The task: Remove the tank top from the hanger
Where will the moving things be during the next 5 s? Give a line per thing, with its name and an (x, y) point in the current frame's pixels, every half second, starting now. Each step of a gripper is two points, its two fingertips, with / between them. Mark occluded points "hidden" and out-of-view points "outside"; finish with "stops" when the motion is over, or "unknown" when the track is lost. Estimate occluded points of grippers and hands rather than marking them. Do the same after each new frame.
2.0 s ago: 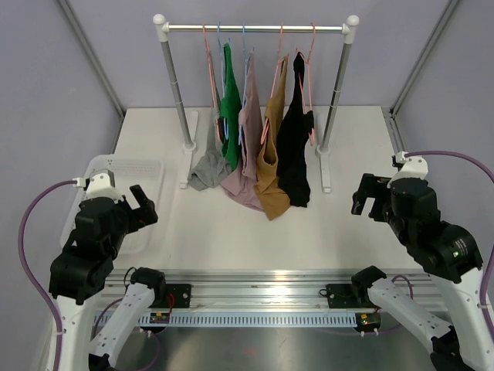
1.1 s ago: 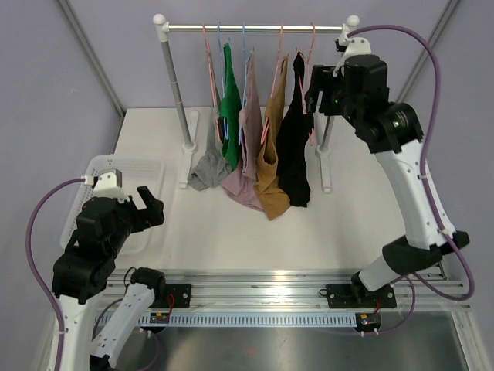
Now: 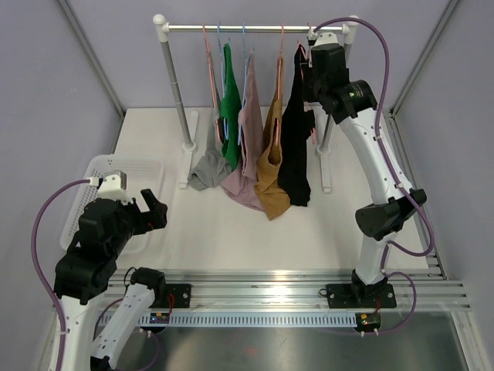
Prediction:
black tank top: (295, 142) (298, 139) (314, 154) (334, 191) (346, 218) (344, 228) (344, 227) (344, 226) (342, 226) (333, 226) (310, 224)
pink wire hanger: (307, 85) (316, 79) (338, 96) (372, 148) (388, 182) (376, 193) (374, 190) (376, 190) (373, 192) (363, 200) (337, 197)
robot's left gripper: (136, 210)/(166, 205) (136, 210)/(166, 205) (151, 200)/(179, 198) (194, 167)/(216, 173) (286, 147)/(314, 165) (310, 141)/(336, 155) (310, 148)/(327, 157) (307, 146)/(330, 158) (314, 147)/(323, 151) (289, 147)/(289, 147) (245, 164)/(245, 164)
robot's right gripper: (309, 89)/(310, 89) (318, 77)/(320, 77) (343, 89)/(344, 89) (379, 156)/(381, 156) (395, 184)/(396, 184) (380, 196)/(381, 195) (379, 190)/(380, 190) (380, 190)/(381, 189) (378, 191)/(379, 190) (369, 202)/(369, 201) (359, 213)/(360, 212)

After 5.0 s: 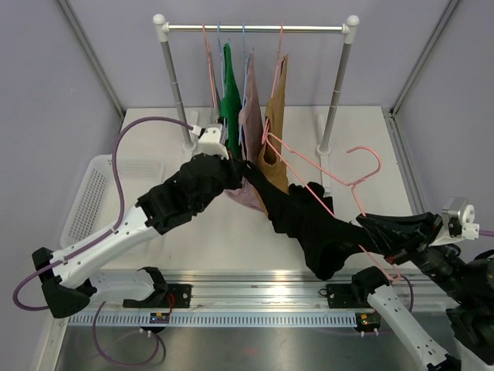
black tank top: (310, 224) (313, 227) (306, 236) (301, 236) (300, 237) (300, 237) (300, 237) (300, 237) (300, 237) (286, 232) (221, 212)
pink wire hanger: (337, 197) (327, 111) (371, 117) (342, 104) (331, 80) (331, 73) (324, 81) (321, 82) (321, 86) stops
robot's left gripper: (246, 165)/(246, 165) (262, 212)/(262, 212) (247, 212)/(247, 212) (219, 210)/(245, 219) (204, 215)/(231, 223) (205, 217)/(232, 226) (235, 216)/(262, 228) (285, 226)/(310, 240) (306, 242)/(314, 246) (304, 229)/(304, 229) (222, 192)/(223, 192)
robot's right gripper: (359, 213)/(360, 212) (344, 140)/(344, 139) (378, 133)/(379, 133) (343, 118)/(344, 118) (332, 79)/(333, 80) (332, 73)/(333, 73) (316, 80)/(347, 84) (380, 128)/(414, 132) (364, 169)/(396, 167) (373, 173)/(405, 170) (375, 167)/(408, 164)

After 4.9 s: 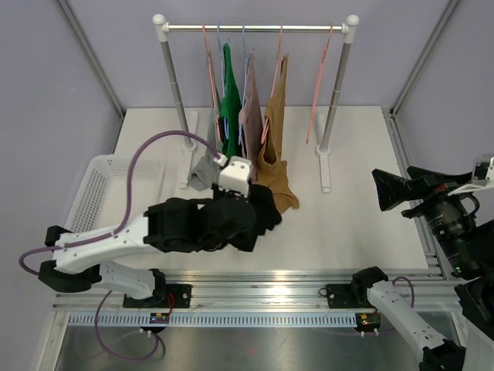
black tank top: (247, 216) (149, 198) (132, 207) (133, 212) stops
pink wire hanger: (319, 87) (320, 87) (319, 86) (317, 86) (316, 86) (318, 85) (319, 84) (319, 85) (323, 85) (326, 83) (327, 80)
brown tank top: (272, 158) (272, 158) (272, 158) (272, 158) (272, 158) (274, 156) (276, 155) (282, 146) (294, 147) (311, 186) (319, 215)
pink wire hanger: (275, 88) (275, 88) (275, 88) (275, 88) (277, 87) (281, 85) (286, 83) (294, 78) (309, 101) (328, 159) (340, 197)
robot's left gripper: (243, 199)/(244, 199) (129, 171)/(130, 170) (98, 183)/(128, 169) (125, 184)/(153, 172) (151, 200)/(177, 197) (153, 199)/(178, 197) (155, 199)/(180, 197) (157, 199)/(181, 198) (160, 184)/(185, 184) (216, 161)/(243, 173) (272, 161)/(300, 179)
robot's right gripper: (377, 168)/(410, 165) (366, 159)/(398, 157) (335, 144)/(364, 140) (293, 111)/(316, 112) (277, 86)/(299, 88) (280, 87)/(287, 88) (286, 86)/(286, 86) (291, 74)/(291, 74) (306, 98)/(306, 98) (331, 170)/(331, 170) (341, 210)/(341, 210)

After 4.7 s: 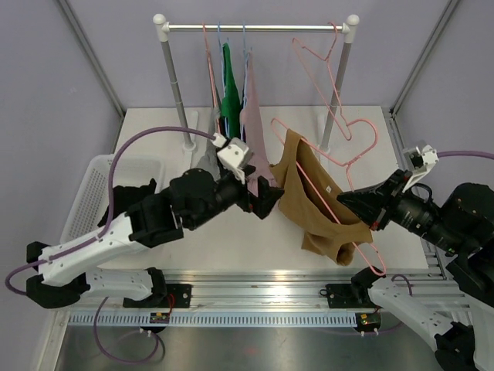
brown tank top: (319, 208) (319, 219) (311, 225) (293, 229) (281, 245) (276, 250) (276, 250) (276, 250) (276, 250) (279, 250) (282, 251)
pink wire hanger: (337, 186) (342, 204) (339, 218) (320, 193) (304, 120) (335, 118) (318, 90) (316, 73) (309, 85) (305, 85) (303, 83)
robot's left gripper: (255, 168)/(283, 188) (280, 160)/(300, 172) (258, 158)/(258, 158) (220, 184)/(220, 184) (232, 223)/(232, 223) (206, 210)/(234, 220) (184, 216)/(212, 226) (185, 214)/(213, 224) (203, 212)/(230, 223) (260, 230)/(285, 245) (285, 256)/(286, 256)
robot's right gripper: (339, 193)/(339, 193) (344, 219)/(344, 219) (341, 230)/(341, 230) (314, 217)/(314, 217) (303, 145)/(303, 145) (332, 132)/(332, 132) (314, 87)/(314, 87) (307, 80)/(307, 80) (300, 78)/(328, 81) (341, 138)/(372, 135) (335, 176)/(361, 167)

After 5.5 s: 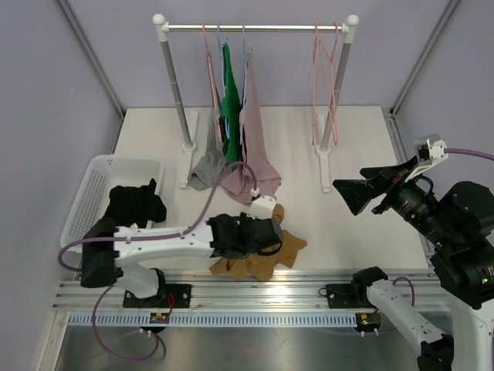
brown tank top: (259, 248) (180, 210) (133, 207) (129, 209) stops
pink wire hanger: (315, 85) (304, 83) (313, 85) (308, 83) (312, 82) (311, 81) (311, 81) (317, 80) (314, 81) stops
mauve tank top: (251, 158) (251, 158) (251, 158) (251, 158) (251, 158) (251, 158) (251, 158) (251, 158) (255, 153) (264, 145) (286, 168)
blue wire hanger: (245, 87) (245, 87) (245, 87) (245, 87) (245, 87) (245, 87) (245, 87) (250, 86) (259, 81) (275, 75) (307, 111)
green tank top: (230, 117) (230, 117) (230, 117) (230, 117) (230, 117) (230, 117) (230, 117) (230, 117) (230, 117) (231, 119) (238, 129)
robot's left gripper: (253, 236)/(254, 236) (162, 185)/(163, 185) (123, 180)/(124, 179) (114, 200)/(115, 199) (98, 199)/(121, 180) (139, 182)/(168, 175) (146, 199)/(174, 196) (146, 198)/(175, 195) (146, 198)/(175, 195) (146, 198)/(174, 195) (164, 175)/(191, 174)
robot's right gripper: (336, 179)/(361, 169) (334, 174)/(359, 164) (331, 176)/(355, 164) (327, 185)/(350, 171) (319, 181)/(339, 169) (283, 126)/(306, 125) (247, 88)/(269, 88) (252, 89)/(257, 89) (257, 87)/(257, 87) (277, 71)/(277, 71) (309, 112)/(309, 112)

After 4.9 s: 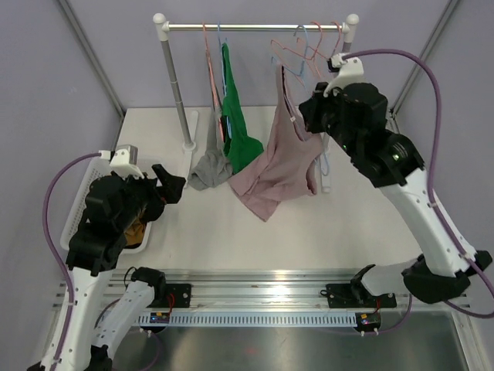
mauve tank top: (282, 161) (315, 218) (321, 239) (315, 234) (278, 223) (279, 246) (276, 256) stops
blue wire hanger: (303, 102) (336, 170) (343, 202) (337, 206) (321, 194) (304, 151) (313, 137) (310, 89) (307, 78) (306, 83) (306, 82)
green tank top: (237, 128) (242, 137) stops
robot's left gripper: (158, 181)/(185, 178) (234, 163)/(261, 178) (275, 162)/(296, 175) (266, 160)/(266, 160) (214, 160)/(214, 160) (253, 217)/(253, 217) (232, 205)/(253, 215) (187, 204)/(217, 214) (173, 208)/(203, 218) (183, 208)/(212, 218) (228, 213)/(255, 226)
robot's right gripper: (303, 106)/(303, 106) (337, 180)/(337, 180) (344, 210)/(344, 210) (339, 212)/(340, 212) (324, 226)/(325, 225) (298, 163)/(298, 162) (310, 151)/(311, 151) (306, 97)/(307, 97) (302, 87)/(302, 87) (296, 91)/(307, 93) (309, 98)/(338, 101)

